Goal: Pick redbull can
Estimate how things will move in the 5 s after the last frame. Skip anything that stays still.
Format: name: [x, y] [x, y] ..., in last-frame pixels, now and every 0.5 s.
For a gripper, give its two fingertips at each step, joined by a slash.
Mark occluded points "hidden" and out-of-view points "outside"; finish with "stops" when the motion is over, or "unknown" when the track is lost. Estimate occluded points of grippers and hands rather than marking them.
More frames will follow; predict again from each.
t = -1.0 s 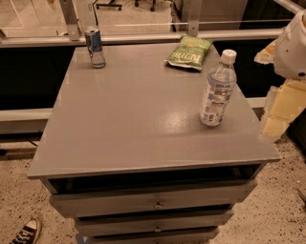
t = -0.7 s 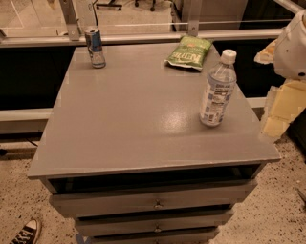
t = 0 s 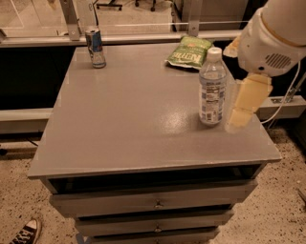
clear plastic water bottle: [212, 90] [174, 89] [154, 82] [144, 72] [137, 67] stops
robot gripper: [231, 130]/[224, 52] [220, 116]/[218, 42] [210, 105]/[213, 33] [200, 95]/[207, 25] [178, 95]/[189, 28] [151, 94]/[166, 30] [134, 89]/[153, 28] [116, 79]/[139, 25] [89, 65]/[116, 22] [81, 65]/[109, 27] [81, 66]/[109, 32]

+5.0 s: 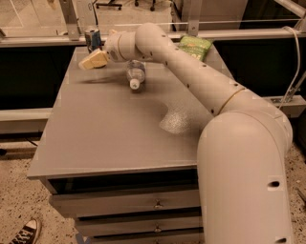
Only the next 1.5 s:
blue and silver Red Bull can: [96, 48] [93, 48] [92, 46] [93, 43]
robot gripper: [81, 66]/[109, 32] [83, 56]/[99, 38] [84, 51]/[96, 38] [83, 47]/[95, 35]

